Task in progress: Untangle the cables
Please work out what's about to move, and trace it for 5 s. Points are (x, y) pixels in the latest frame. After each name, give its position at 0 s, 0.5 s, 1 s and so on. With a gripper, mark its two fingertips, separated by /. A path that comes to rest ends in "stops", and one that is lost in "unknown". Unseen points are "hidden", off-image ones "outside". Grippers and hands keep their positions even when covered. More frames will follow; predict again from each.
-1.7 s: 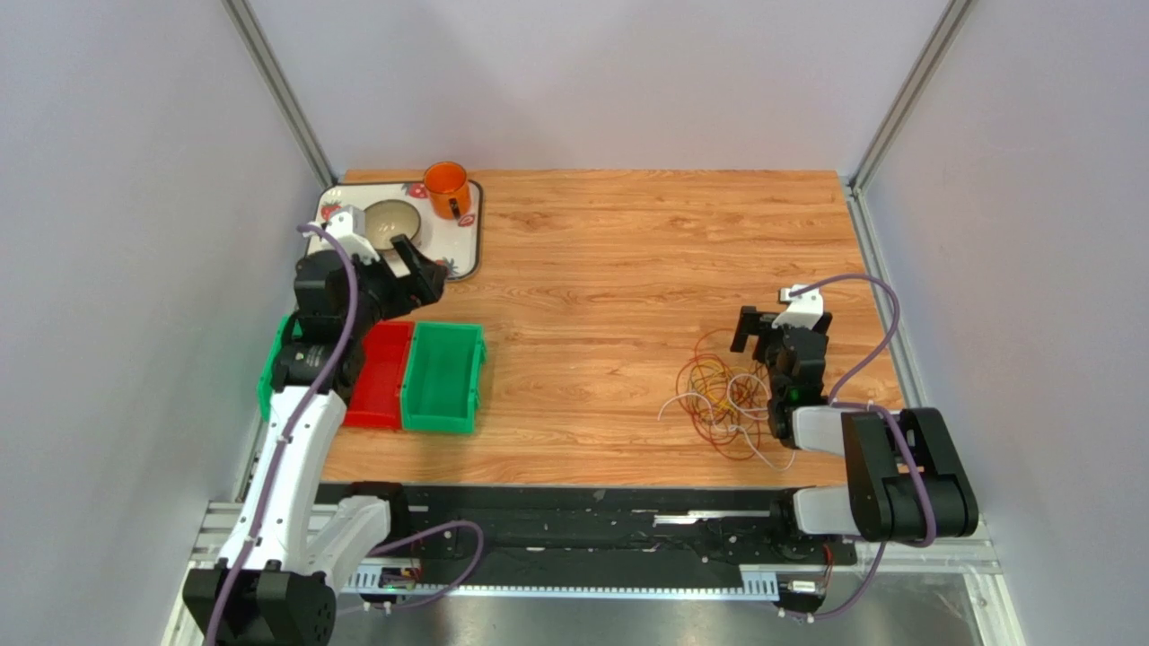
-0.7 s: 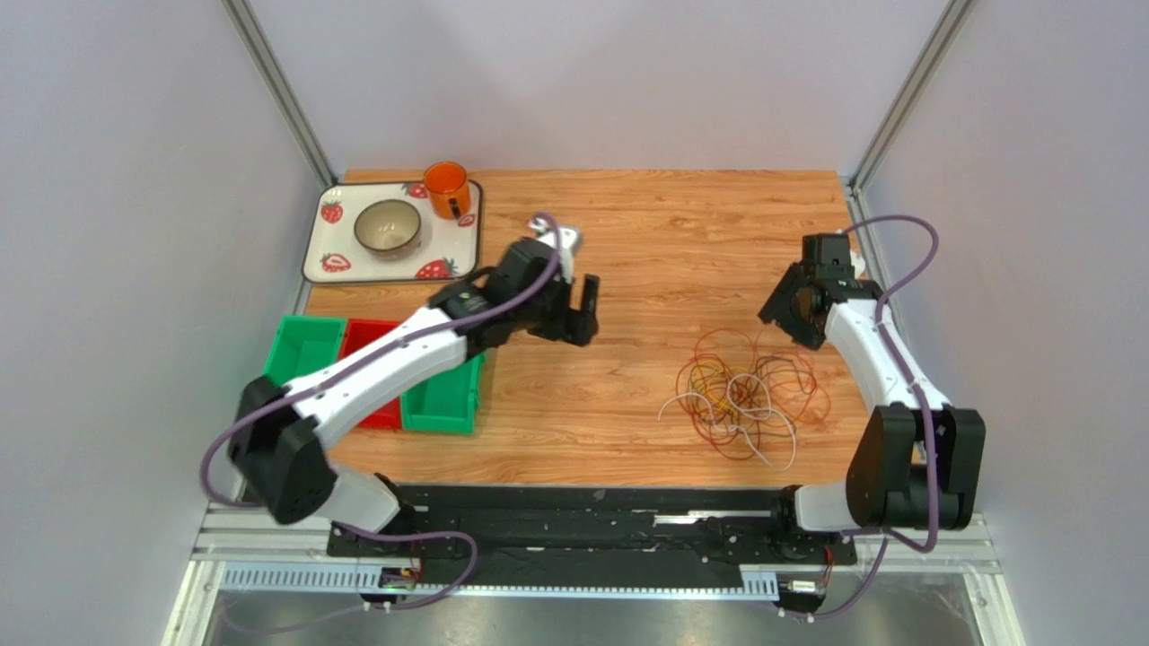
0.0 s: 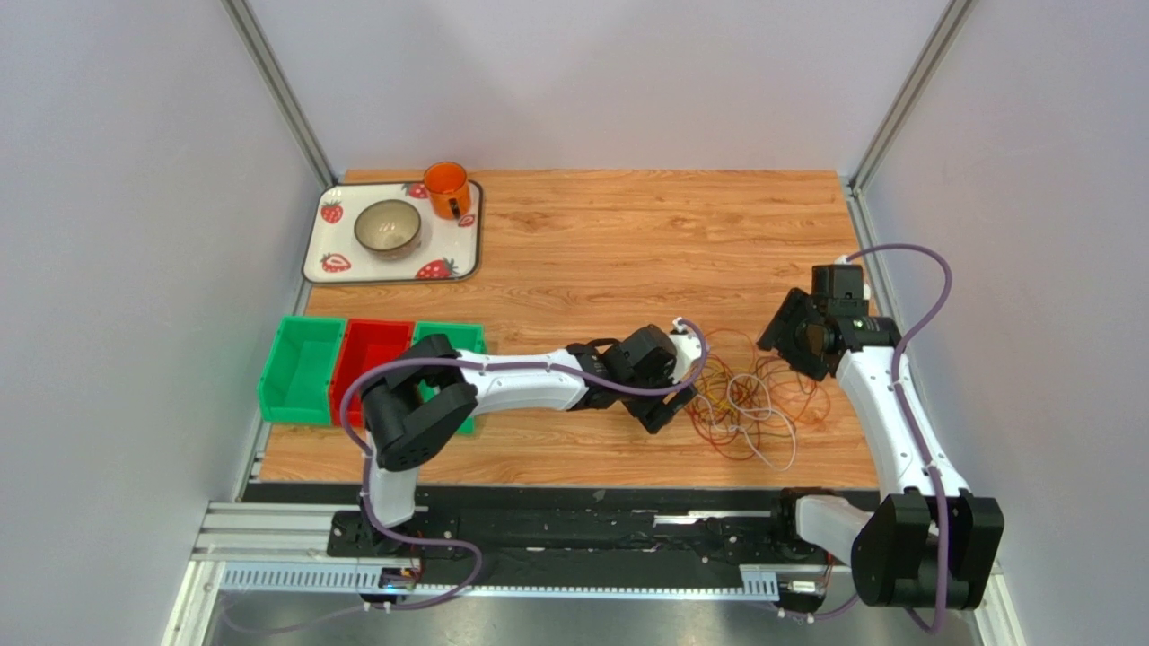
white cable: (740, 413) (740, 415) (736, 415) (728, 412) (722, 405) (644, 324) (465, 277) (350, 293) (330, 299) (344, 317) (378, 354)
red cable: (722, 395) (722, 399) (722, 402) (722, 402) (724, 395) (725, 379) (720, 370) (715, 367) stops
dark brown cable: (722, 395) (722, 398) (722, 400) (722, 400) (723, 394) (725, 378) (723, 370) stops
yellow cable: (716, 389) (716, 396) (716, 399) (715, 396) (717, 389) (725, 376) (725, 370) (721, 366) stops
dark blue cable: (722, 398) (722, 401) (720, 401) (718, 400) (721, 393) (727, 379) (727, 372) (723, 368) stops
robot's left gripper: (647, 392)/(670, 421) (672, 403)/(672, 403) (653, 385)/(653, 385) (626, 406)/(626, 406) (624, 401)/(624, 401) (604, 243)/(604, 243) (392, 144)/(392, 144) (244, 232)/(244, 232) (240, 248)/(240, 248) (245, 269)/(245, 269) (298, 273)/(298, 273)
robot's right gripper: (762, 346)/(791, 364) (743, 351)/(771, 368) (700, 388)/(727, 399) (686, 375)/(714, 384) (704, 384)/(705, 384) (709, 364)/(709, 364) (706, 354)/(706, 354) (697, 350)/(697, 350) stops

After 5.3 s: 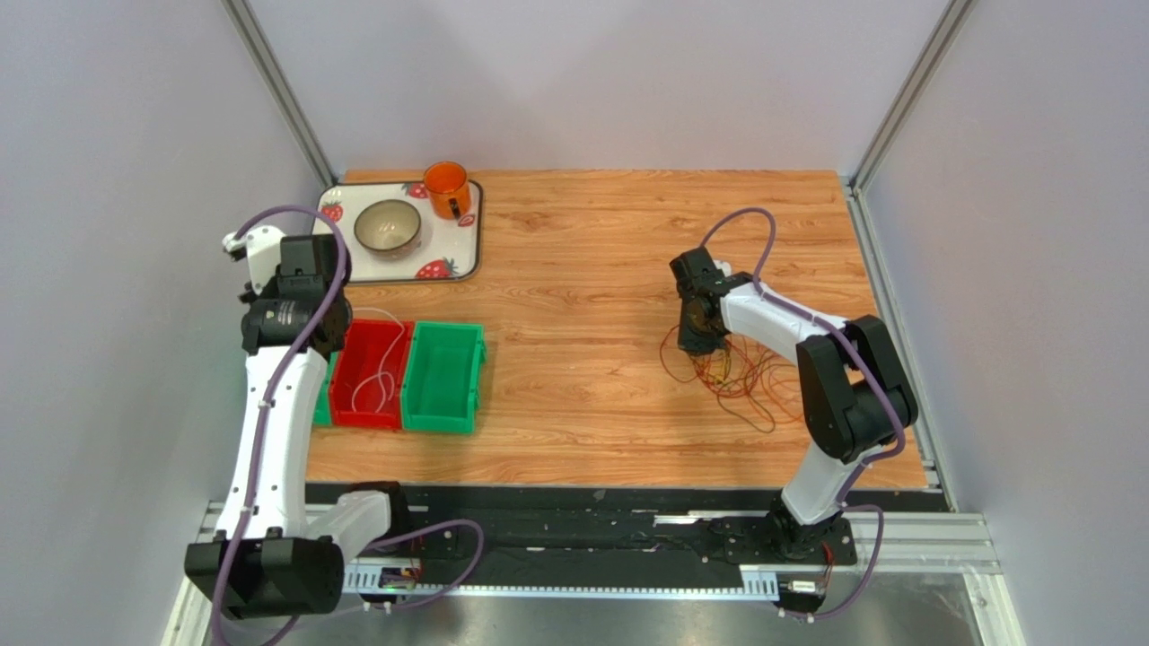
white cable: (377, 364) (372, 374) (372, 383) stops
red cable: (707, 364) (707, 364) (685, 355) (629, 334) (611, 332) (601, 334) (598, 334) (596, 332) stops
dark brown cable: (713, 364) (712, 364) (690, 355) (631, 333) (611, 329) (605, 331) (606, 327) (596, 301) (558, 244) (530, 277) (497, 287)
yellow cable: (715, 364) (712, 364) (691, 356) (632, 335) (611, 333) (601, 333) stops
dark blue cable: (716, 366) (714, 366) (694, 358) (636, 339) (614, 336) (604, 337) stops
robot's left gripper: (274, 334)/(274, 334) (332, 371)/(332, 371) (341, 379)/(377, 362) (345, 347)/(388, 333) (498, 328)/(526, 332) (593, 309)/(618, 328) (614, 328)/(614, 328) (615, 218)/(615, 218) (573, 225)/(573, 225) (542, 256)/(542, 256) (502, 262)/(502, 262)
robot's right gripper: (694, 351)/(694, 351) (693, 351)/(693, 351) (678, 353)/(678, 353) (587, 302)/(630, 298) (651, 335)/(701, 335) (688, 340)/(734, 355) (689, 338)/(735, 354) (657, 329)/(691, 340) (624, 338)/(653, 346) (632, 347)/(643, 349) (639, 316)/(639, 316)

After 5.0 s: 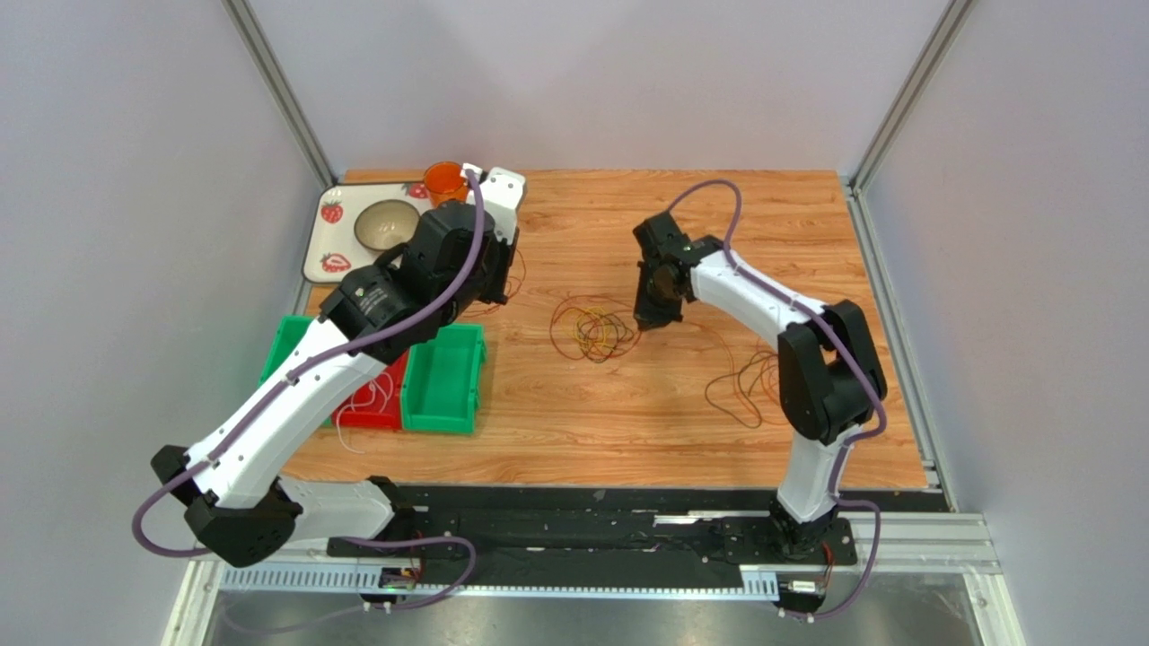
red cable: (594, 328) (596, 245) (623, 288) (635, 305) (641, 311) (646, 316) (658, 330) (688, 350) (691, 364) stops
dark brown cable: (497, 287) (487, 294) (459, 338) (443, 366) (440, 376) stops
robot's left gripper: (504, 262)/(504, 262) (491, 269)/(491, 269) (461, 280)/(461, 280) (429, 326)/(429, 326) (438, 352)/(438, 352) (438, 362)/(472, 354) (472, 309)/(524, 314) (576, 328)/(605, 341) (642, 358)/(670, 383) (695, 377)/(714, 416) (696, 369)/(710, 409)
robot's right gripper: (642, 326)/(642, 326) (646, 231)/(646, 231) (660, 263)/(660, 263) (671, 266)/(671, 266) (679, 271)/(679, 271) (680, 273)/(680, 273) (707, 307)/(707, 307) (684, 339)/(737, 343) (728, 338)/(780, 358) (731, 343)/(778, 368) (742, 347)/(790, 372)

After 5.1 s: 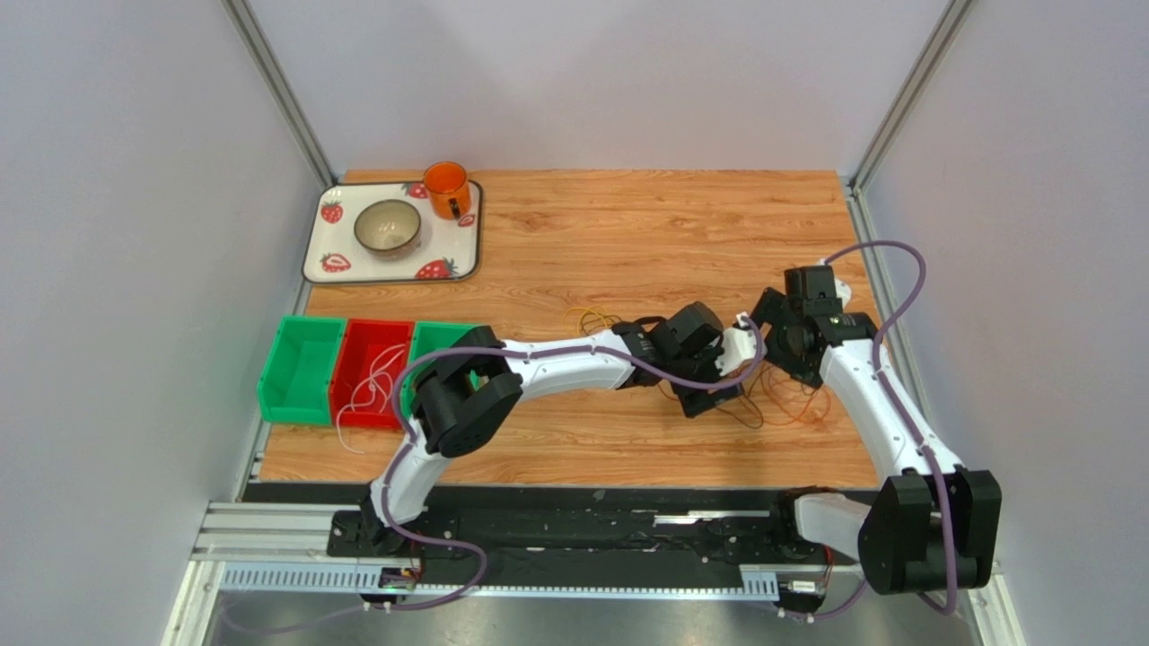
red cable: (691, 364) (691, 364) (667, 356) (622, 341) (547, 321) (426, 310) (331, 296) (378, 284) (415, 311) (452, 349) (465, 378)
robot's left gripper: (698, 370)/(713, 410) (696, 391)/(705, 418) (698, 396)/(698, 396) (644, 339)/(644, 339) (500, 272)/(500, 272) (353, 225)/(353, 225) (347, 236)/(347, 236) (346, 239)/(346, 239) (349, 220)/(349, 220) (413, 260)/(413, 260) (450, 304)/(450, 304)
robot's right gripper: (744, 347)/(792, 373) (764, 315)/(804, 349) (757, 313)/(794, 346) (743, 313)/(776, 345) (725, 322)/(756, 351) (720, 322)/(751, 350) (719, 323)/(749, 350) (718, 326)/(749, 354) stops

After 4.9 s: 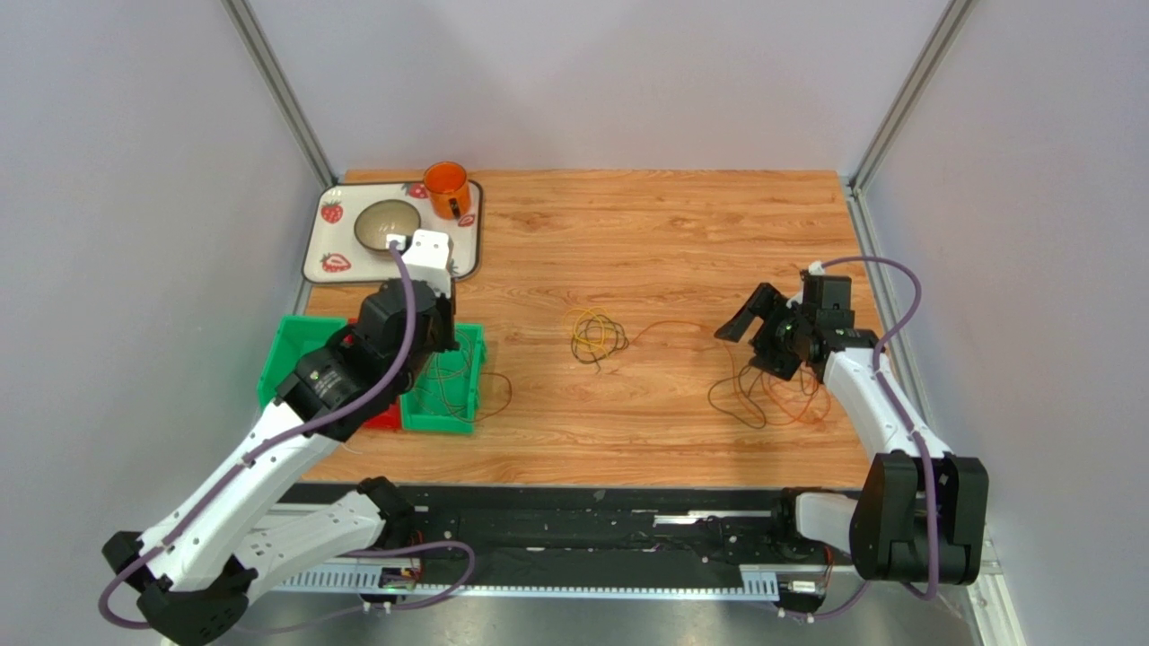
robot's left gripper: (450, 304)/(450, 304) (463, 330)/(463, 330) (456, 355)/(456, 355) (457, 369)/(464, 368) (442, 350)/(467, 345) (458, 354)/(493, 353) (481, 369)/(512, 372) (480, 374)/(505, 379) (490, 363)/(490, 363) (473, 356)/(473, 356) (429, 349)/(429, 349)

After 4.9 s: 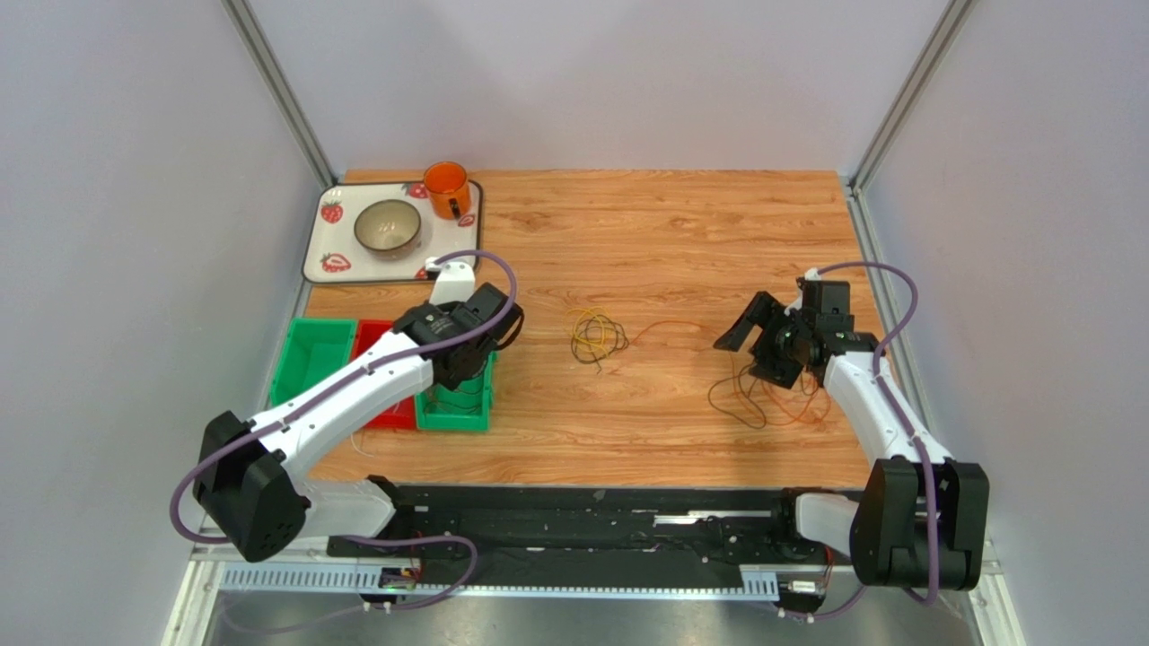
orange cable: (768, 379) (768, 379) (768, 379) (768, 379) (768, 379) (768, 379) (768, 379) (760, 374) (707, 343) (641, 306) (639, 319)
black cable: (752, 389) (752, 389) (752, 389) (752, 389) (752, 389) (752, 389) (752, 389) (752, 389) (716, 367) (657, 333) (646, 330)
robot's left gripper: (428, 349)/(428, 349) (463, 362)/(463, 362) (463, 356)/(491, 358) (512, 353)/(531, 356) (521, 364)/(535, 367) (536, 371)/(558, 379) (579, 396)/(601, 407) (577, 403)/(595, 414) (551, 376)/(571, 385) (509, 350)/(531, 357) (533, 370)/(554, 382)
robot's right gripper: (716, 344)/(750, 369) (716, 344)/(750, 368) (716, 343)/(749, 368) (715, 343)/(749, 368) (714, 341)/(748, 365) (709, 330)/(748, 349) (700, 349)/(742, 356) (712, 350)/(712, 350) (643, 314)/(643, 314) (679, 174)/(679, 174) (690, 320)/(693, 321)

